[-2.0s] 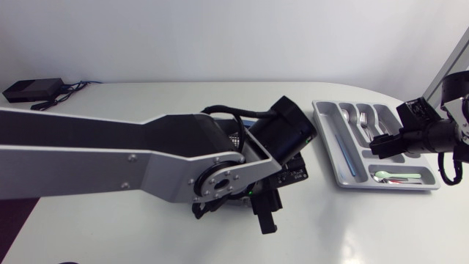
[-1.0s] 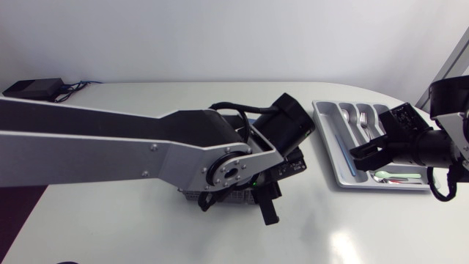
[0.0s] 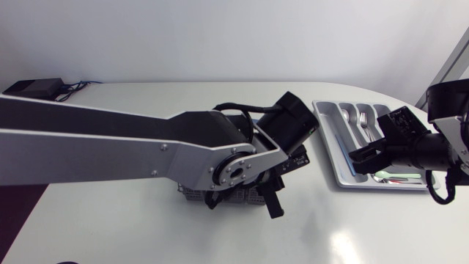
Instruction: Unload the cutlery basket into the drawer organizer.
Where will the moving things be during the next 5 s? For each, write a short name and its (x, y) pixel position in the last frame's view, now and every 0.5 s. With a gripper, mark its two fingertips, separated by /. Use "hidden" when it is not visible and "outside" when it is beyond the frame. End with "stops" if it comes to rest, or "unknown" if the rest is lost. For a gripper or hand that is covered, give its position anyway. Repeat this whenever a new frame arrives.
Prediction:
white plastic spoon: hidden hidden hidden hidden (285, 126) (287, 126) (288, 125) (286, 124) (290, 129) (342, 149) (397, 158)
robot's left gripper: (264, 165)/(268, 174) (265, 168)/(266, 170) (272, 142)/(272, 142) (275, 106)/(275, 106) (274, 101)/(274, 101) (276, 102)/(276, 102) (275, 102)/(275, 102) (270, 99)/(279, 103) (253, 67)/(284, 78) (216, 22)/(252, 32) (171, 39)/(205, 52)
robot's right gripper: (343, 154)/(365, 144) (344, 154)/(365, 144) (339, 155)/(361, 144) (324, 152)/(345, 132) (290, 125)/(309, 109) (274, 120)/(288, 109) (273, 120)/(280, 115) (276, 118)/(277, 117) (281, 131)/(282, 131) (331, 147)/(331, 146) (387, 153)/(387, 153)

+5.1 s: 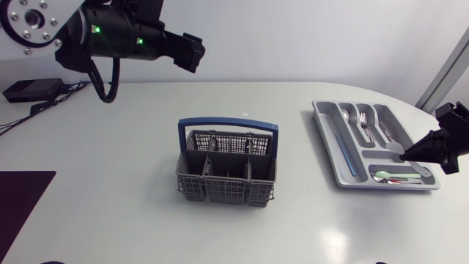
white plastic spoon: (408, 159) (410, 168) (395, 180) stops
gray cutlery basket with blue handle: (227, 163) (227, 163) (227, 163) (227, 163) (227, 163) (224, 161) (222, 158) (223, 155) (224, 151) stops
robot's left gripper: (167, 43)/(201, 57) (167, 54)/(201, 69) (171, 55)/(205, 72) (153, 78)/(185, 98) (143, 127)/(165, 150) (157, 155)/(165, 167) (170, 166)/(174, 173) (173, 159)/(177, 166) (172, 157)/(176, 164) (152, 150)/(158, 156) (169, 161)/(174, 170)
robot's right gripper: (395, 155)/(395, 155) (408, 164)/(407, 161) (400, 168)/(400, 165) (382, 158)/(381, 145) (304, 170)/(306, 155) (272, 171)/(273, 167) (265, 168)/(265, 168) (263, 157)/(263, 157) (263, 157)/(263, 157) (282, 163)/(282, 163) (290, 162)/(290, 162)

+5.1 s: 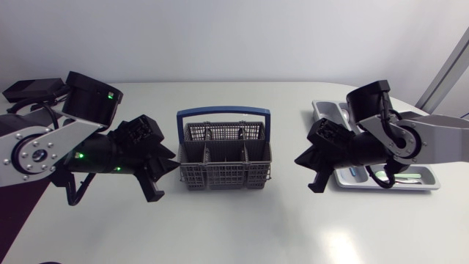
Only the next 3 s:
robot's left gripper: (170, 160)/(175, 170) (176, 163)/(181, 173) (166, 155)/(172, 165) (117, 124)/(141, 149) (82, 120)/(119, 135) (69, 143)/(110, 153) (62, 164)/(102, 168)
robot's right gripper: (291, 162)/(291, 162) (292, 162)/(292, 162) (298, 165)/(298, 165) (346, 131)/(353, 124) (374, 138)/(418, 117) (371, 151)/(419, 138) (366, 159)/(410, 156)

